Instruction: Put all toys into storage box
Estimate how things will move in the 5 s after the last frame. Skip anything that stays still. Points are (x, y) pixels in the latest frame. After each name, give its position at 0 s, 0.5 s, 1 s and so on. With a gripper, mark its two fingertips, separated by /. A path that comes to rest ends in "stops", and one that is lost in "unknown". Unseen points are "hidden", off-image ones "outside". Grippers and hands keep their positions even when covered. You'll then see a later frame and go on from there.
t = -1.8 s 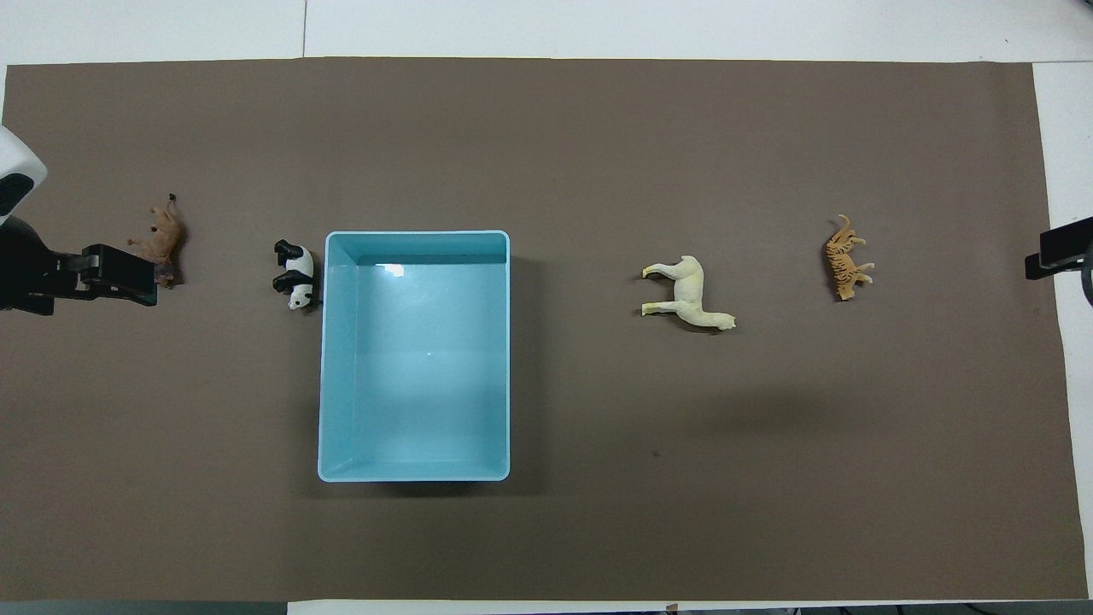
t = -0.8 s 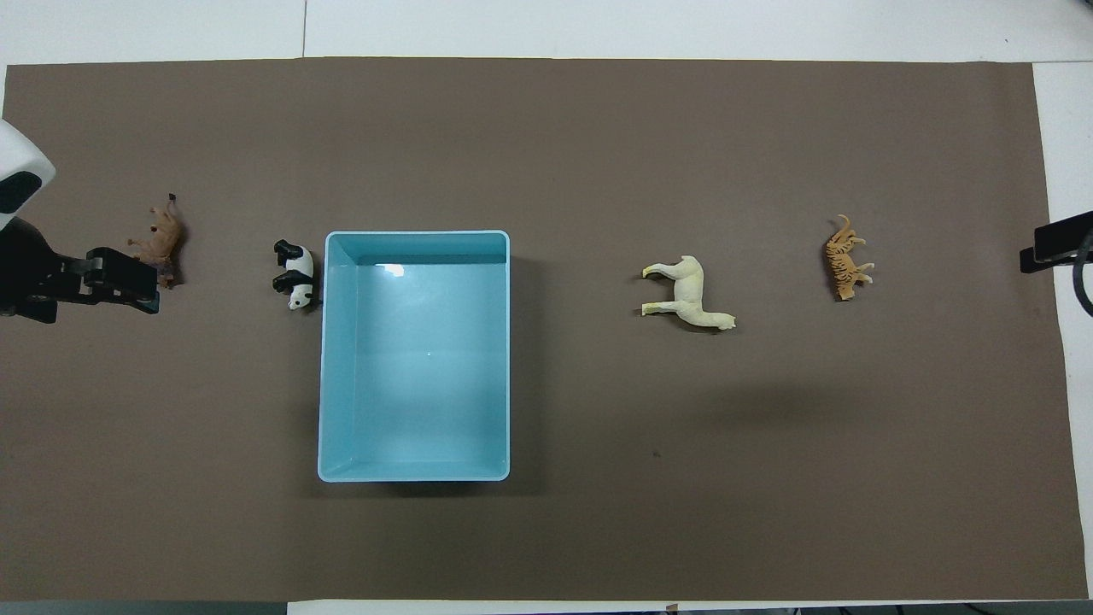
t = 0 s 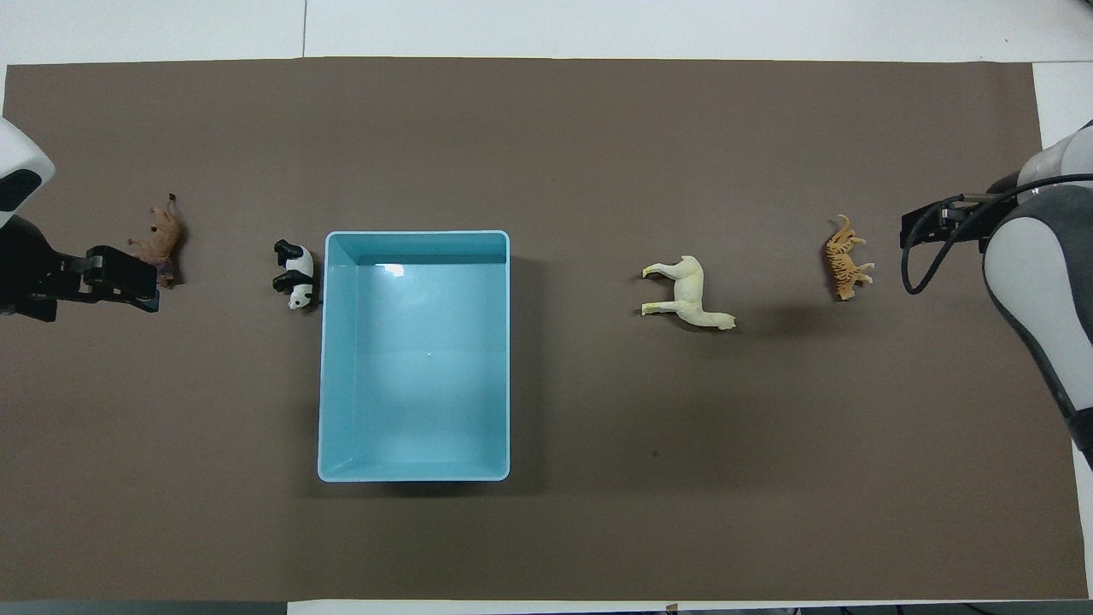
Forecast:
black and white toy panda: (295, 275) (295, 275) (295, 275) (295, 275) (295, 275) (293, 277) (277, 265) (300, 265) (423, 354) (439, 395) (439, 395)
orange toy tiger: (845, 260) (845, 260) (845, 260) (845, 260) (845, 260) (845, 260) (848, 258) (852, 255) (850, 234) (724, 228) (495, 287)
robot's left gripper: (143, 299)/(46, 309) (185, 282)/(100, 296) (243, 266)/(173, 279) (293, 264)/(232, 274) (308, 268)/(249, 277) (310, 269)/(256, 279) (292, 267)/(258, 275) (282, 234)/(242, 252) (426, 340)/(377, 361) (292, 289)/(216, 313) (117, 246)/(42, 256)
robot's right gripper: (980, 242)/(905, 239) (967, 246)/(895, 243) (943, 236)/(875, 234) (907, 237)/(843, 236) (875, 238)/(814, 244) (876, 245)/(817, 255) (876, 256)/(820, 266) (855, 259)/(835, 262) (859, 237)/(838, 242) (760, 207)/(736, 206) (456, 281)/(429, 276)

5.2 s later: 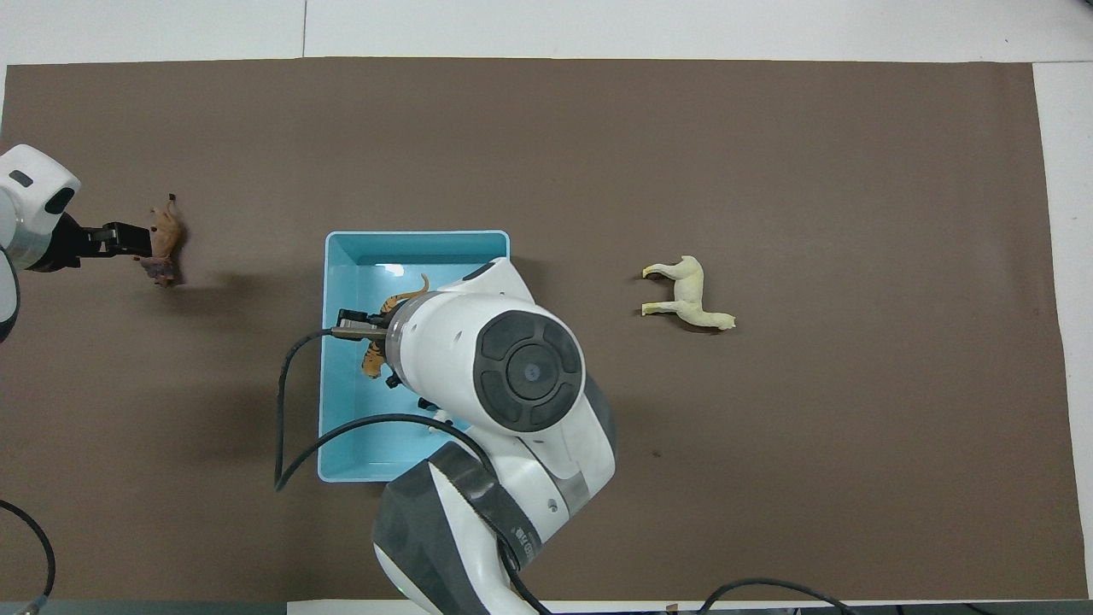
orange toy tiger: (391, 330) hidden (389, 374) (389, 374) (389, 374) (389, 374) (387, 382) (386, 384) (386, 384) (382, 388) (379, 391)
brown toy lion: (162, 243) (162, 243) (162, 243) (161, 242) hidden hidden (430, 325) (430, 325) hidden hidden (442, 314)
cream toy horse: (687, 294) (687, 294) hidden (687, 294) (687, 294) (687, 294) (691, 293) (636, 265) (489, 288) (404, 327) (396, 342)
robot's left gripper: (137, 245)/(69, 256) (164, 248)/(103, 266) (180, 261)/(124, 279) (166, 266)/(141, 274) (148, 261)/(120, 270) (348, 313)/(320, 329) (387, 321)/(345, 352) (223, 306)/(143, 349) (156, 331)/(61, 352) (168, 319)/(77, 334) (184, 320)/(96, 330)
robot's right gripper: (401, 327)/(375, 322) (409, 360)/(351, 342) (590, 274)/(516, 266) (737, 239)/(671, 238) (734, 271)/(673, 279) (725, 284)/(667, 293) (708, 287)/(678, 292) (674, 269)/(645, 272) (452, 282)/(420, 274) (432, 325)/(386, 304) (541, 253)/(472, 215)

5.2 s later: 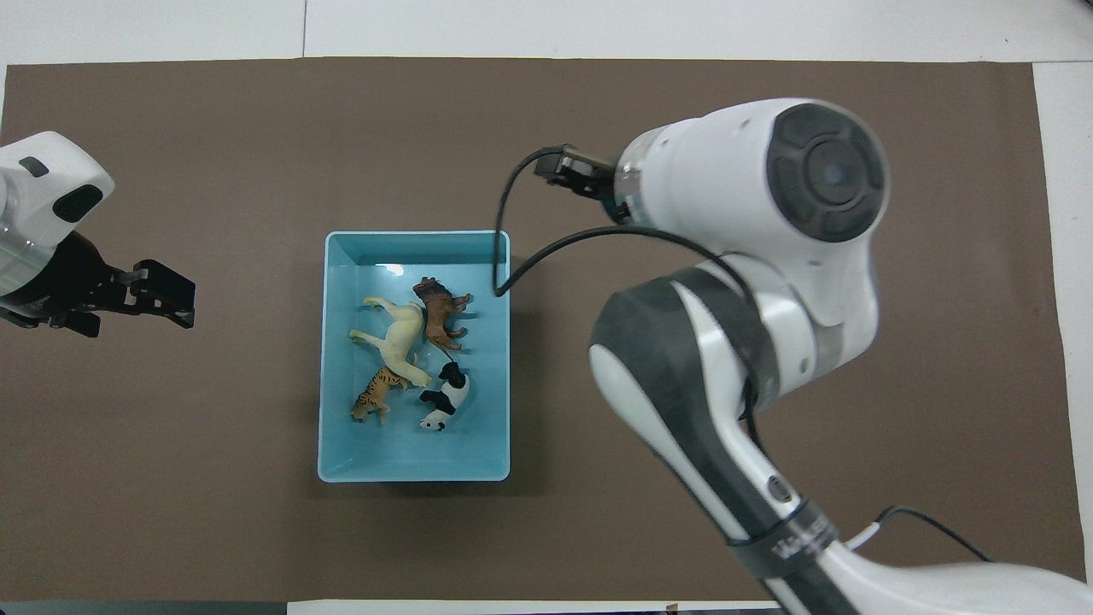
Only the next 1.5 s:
robot's left gripper: (180, 316)/(91, 326) (189, 310)/(100, 318) (198, 287)/(109, 293) (190, 285)/(101, 293)
robot's right gripper: (628, 205)/(557, 175) (863, 157)/(791, 153) (1004, 221)/(918, 220) outside/(1010, 268)

